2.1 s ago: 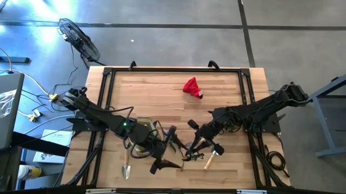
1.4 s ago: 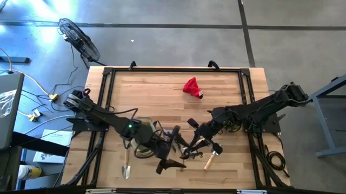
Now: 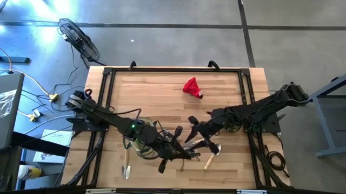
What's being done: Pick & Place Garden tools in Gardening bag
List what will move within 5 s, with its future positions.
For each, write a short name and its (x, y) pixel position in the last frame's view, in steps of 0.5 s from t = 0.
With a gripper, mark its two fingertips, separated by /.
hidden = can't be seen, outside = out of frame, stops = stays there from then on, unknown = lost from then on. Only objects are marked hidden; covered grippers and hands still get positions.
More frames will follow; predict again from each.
small hand rake: (194, 155) (177, 145) (157, 130) (150, 126) (147, 124) (149, 123) (151, 122) (147, 121) (142, 121) (141, 122) hidden
robot's left gripper: (192, 158)/(192, 158) (179, 148)/(179, 148) (157, 125)/(157, 125) (147, 119)/(147, 119) (141, 116)/(141, 116) (144, 118)/(144, 118) (149, 115)/(149, 115) (150, 117)/(150, 118) (145, 115)/(145, 115) (145, 118)/(145, 118) (147, 118)/(147, 118)
robot's right gripper: (189, 149)/(185, 143) (186, 139)/(184, 130) (187, 139)/(185, 131) (188, 140)/(186, 131) (187, 141)/(185, 132) (187, 141)/(185, 132) (186, 140)/(184, 132) (187, 141)/(185, 132) (186, 140)/(184, 132) (185, 138)/(183, 129) (185, 138)/(183, 129)

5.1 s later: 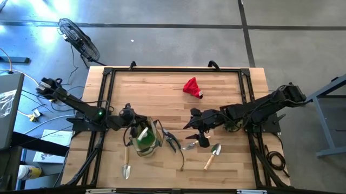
red gardening glove: (192, 88) (192, 88) (192, 88) (192, 88) (192, 88) (193, 88) (193, 87) (191, 90) (188, 96) (184, 110) (182, 122)
robot's left gripper: (147, 117)/(147, 117) (147, 117)/(148, 118) (147, 116)/(148, 117) (148, 111)/(150, 117) (148, 102)/(152, 110) (150, 104)/(152, 113) (150, 105)/(153, 114) (151, 110)/(153, 118) (150, 117)/(150, 125) (159, 109)/(162, 117) (164, 116)/(165, 125)
robot's right gripper: (185, 138)/(183, 130) (186, 139)/(184, 130) (186, 139)/(184, 130) (186, 139)/(184, 130) (184, 122)/(185, 114) (195, 95)/(200, 89) (194, 95)/(199, 90) (197, 94)/(197, 93) (190, 104)/(190, 104) (188, 114)/(188, 113) (188, 129)/(187, 129)

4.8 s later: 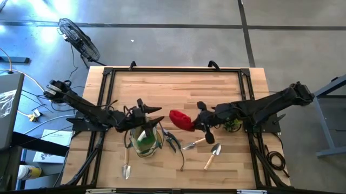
red gardening glove: (182, 121) (181, 125) (181, 130) (183, 131) (183, 131) (184, 131) (173, 137) (155, 141) (149, 144) (146, 146) (144, 144)
robot's left gripper: (162, 109)/(165, 116) (165, 117)/(165, 126) (168, 121)/(168, 130) (179, 126)/(179, 135) (179, 129)/(179, 132) (179, 129)/(179, 129) (167, 136)/(167, 136) (145, 141)/(145, 141) (142, 143)/(143, 143) (139, 147)/(139, 147) (138, 144)/(138, 145)
robot's right gripper: (187, 127)/(187, 127) (188, 131)/(188, 131) (184, 136)/(184, 136) (185, 136)/(185, 136) (185, 137)/(185, 136) (186, 138)/(184, 132) (192, 136)/(190, 127) (190, 134)/(188, 124) (189, 130)/(187, 121) stops

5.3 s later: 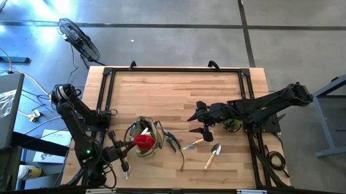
robot's left gripper: (137, 142)/(137, 142) (139, 138)/(139, 139) (145, 141)/(145, 141) (144, 140)/(144, 140) (143, 140)/(143, 140) (138, 134)/(138, 135) (144, 143)/(145, 143) (143, 145)/(145, 147) (144, 143)/(148, 149) (144, 140)/(149, 149) (144, 130)/(149, 139)
robot's right gripper: (189, 131)/(187, 122) (186, 132)/(184, 122) (185, 130)/(184, 120) (185, 130)/(184, 120) (186, 131)/(184, 121) (186, 131)/(184, 121) (186, 131)/(184, 121) (186, 131)/(184, 121) (186, 131)/(185, 121) (190, 138)/(186, 129) (195, 137)/(192, 128)

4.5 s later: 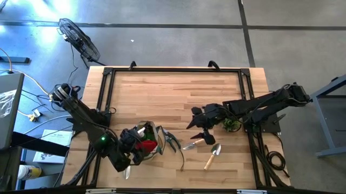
narrow trowel with wooden handle: (196, 143) (196, 143) (196, 143) (196, 143) (197, 142) (197, 141) (192, 141) (188, 144) (186, 147) (185, 150) (184, 150)
robot's left gripper: (144, 140)/(149, 149) (144, 130)/(149, 139) (144, 123)/(149, 132) (145, 125)/(150, 134) (145, 126)/(150, 135) (145, 125)/(150, 134) (145, 124)/(150, 134) (148, 125)/(154, 135) (169, 137)/(171, 150) (185, 136)/(184, 149) (188, 141)/(185, 155)
robot's right gripper: (190, 138)/(186, 129) (195, 137)/(192, 128) (200, 144)/(196, 135) (201, 143)/(199, 135) (203, 143)/(202, 137) (201, 142)/(201, 140) (201, 140)/(200, 139) (190, 147)/(190, 145) (189, 151)/(188, 148) stops

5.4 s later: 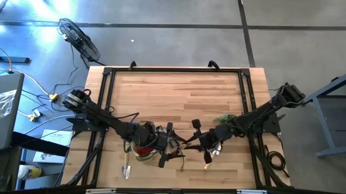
narrow trowel with wooden handle: (181, 148) (181, 148) (180, 148) (177, 147) (167, 141) (158, 136) (148, 131) (141, 129) stops
robot's left gripper: (188, 142)/(186, 155) (188, 144)/(186, 157) (188, 147)/(187, 152) (187, 146)/(187, 149) (187, 145)/(186, 148) (170, 133)/(171, 136) (152, 125)/(153, 127) (143, 123)/(144, 126) (140, 122)/(142, 124) (141, 124)/(143, 126) (143, 127)/(144, 129)
robot's right gripper: (183, 148)/(183, 146) (183, 148)/(182, 146) (184, 150)/(183, 147) (184, 150)/(182, 144) (186, 147)/(185, 136) (190, 150)/(189, 139) (190, 150)/(190, 139) (190, 149)/(190, 138) (189, 145)/(189, 134) stops

